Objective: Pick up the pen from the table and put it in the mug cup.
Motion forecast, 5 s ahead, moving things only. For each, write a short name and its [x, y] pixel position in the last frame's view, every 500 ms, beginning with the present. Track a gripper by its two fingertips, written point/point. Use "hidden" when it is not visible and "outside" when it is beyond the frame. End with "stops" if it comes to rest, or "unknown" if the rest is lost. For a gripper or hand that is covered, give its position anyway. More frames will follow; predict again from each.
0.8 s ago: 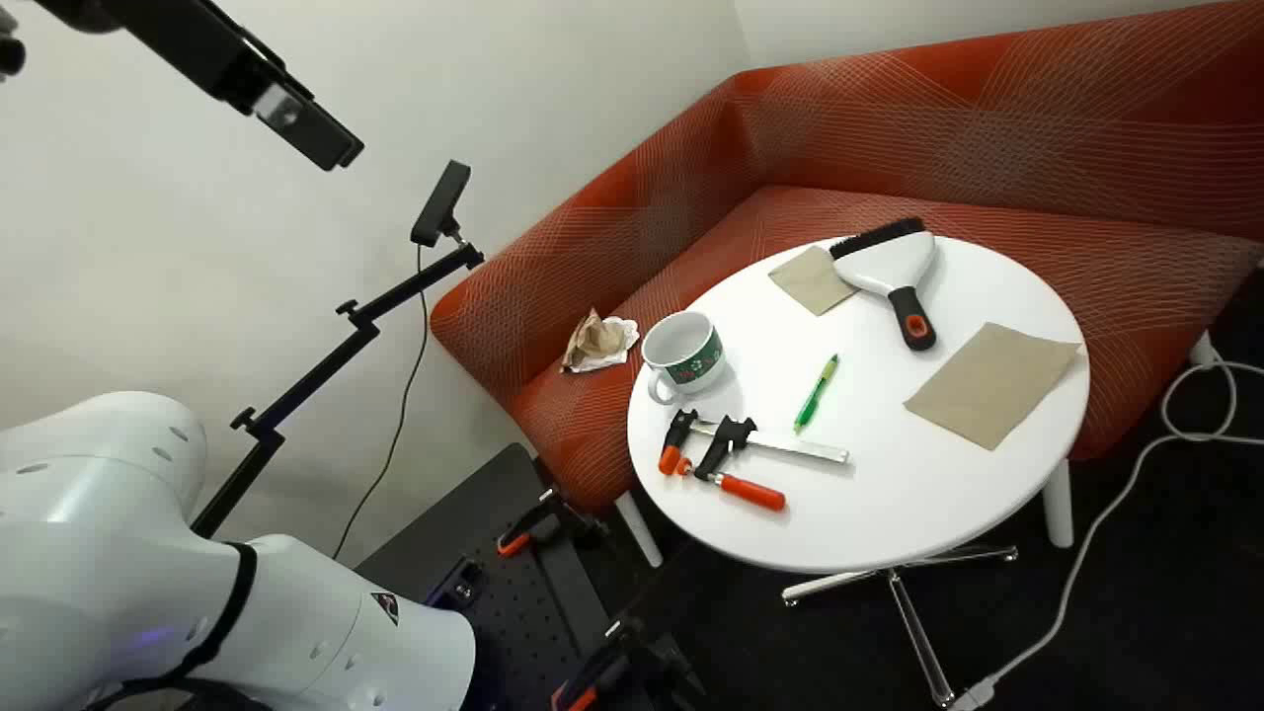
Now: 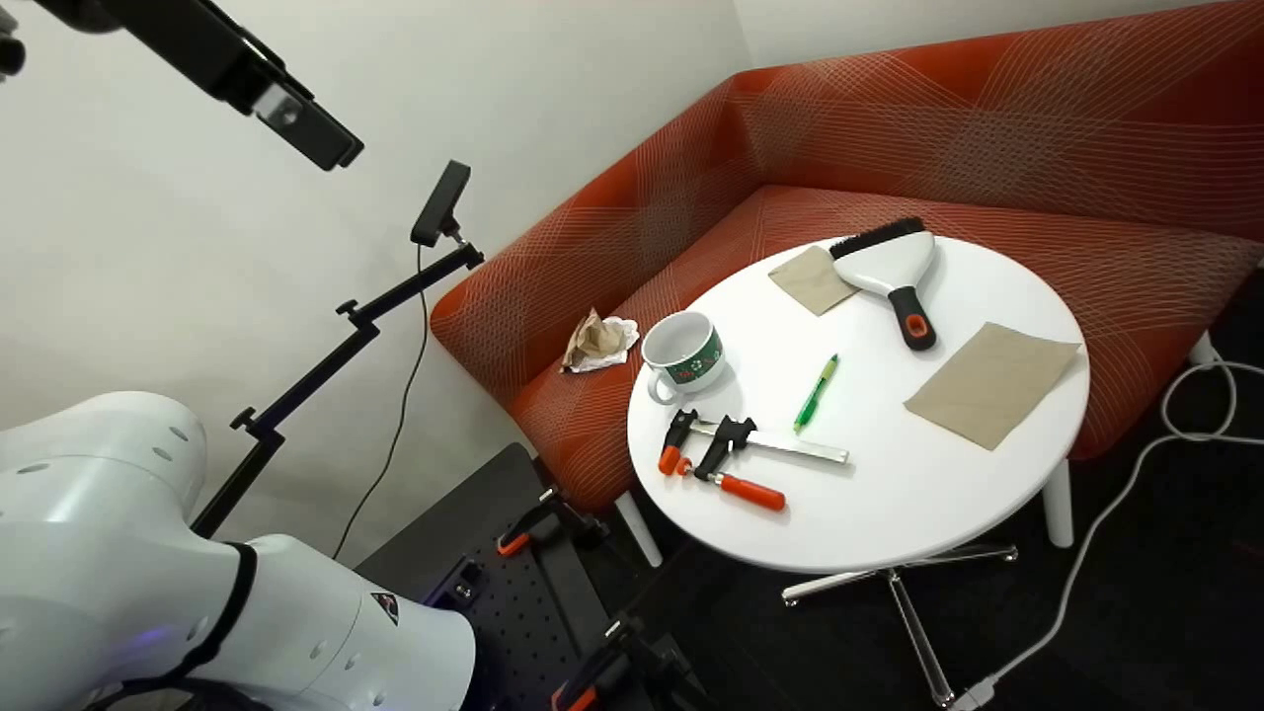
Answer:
gripper: [348, 152]/[357, 154] [424, 144]/[412, 152] [570, 186]/[528, 195] [647, 243]/[596, 249] [653, 241]/[600, 247] [692, 248]/[637, 251] [748, 297]/[691, 292] [797, 322]/[737, 316] [843, 352]/[780, 343] [858, 369]/[796, 358] [863, 381]/[802, 368]

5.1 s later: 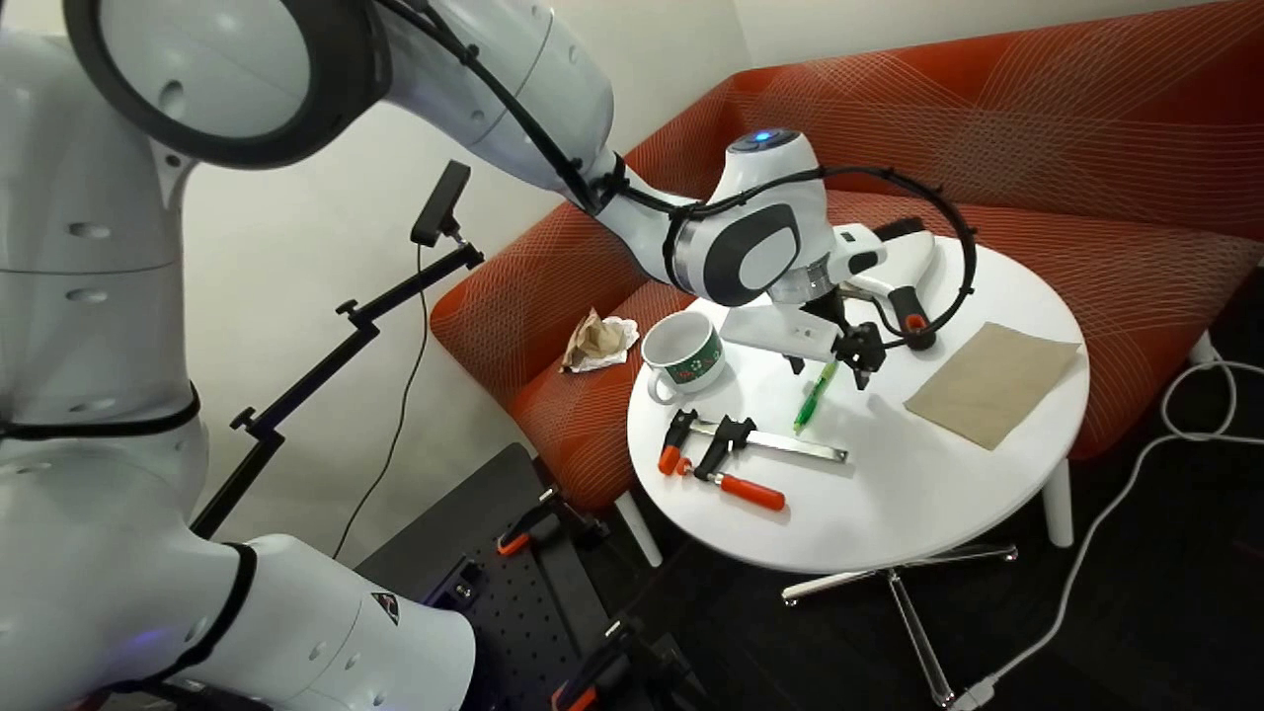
green pen: [816, 393] [821, 399] [800, 364] [776, 326] [685, 280] [650, 269] [650, 296] [652, 311] [653, 314] [659, 320] [673, 328]
gripper: [863, 384]/[803, 371] [855, 386]/[827, 379] [844, 378]/[837, 376] [798, 312]/[790, 311] [698, 260]/[691, 262] [651, 250]/[644, 253] [646, 276]/[639, 279] [643, 295]/[637, 297] [645, 292]/[638, 295] [650, 301]/[644, 304] [661, 307]/[655, 310]

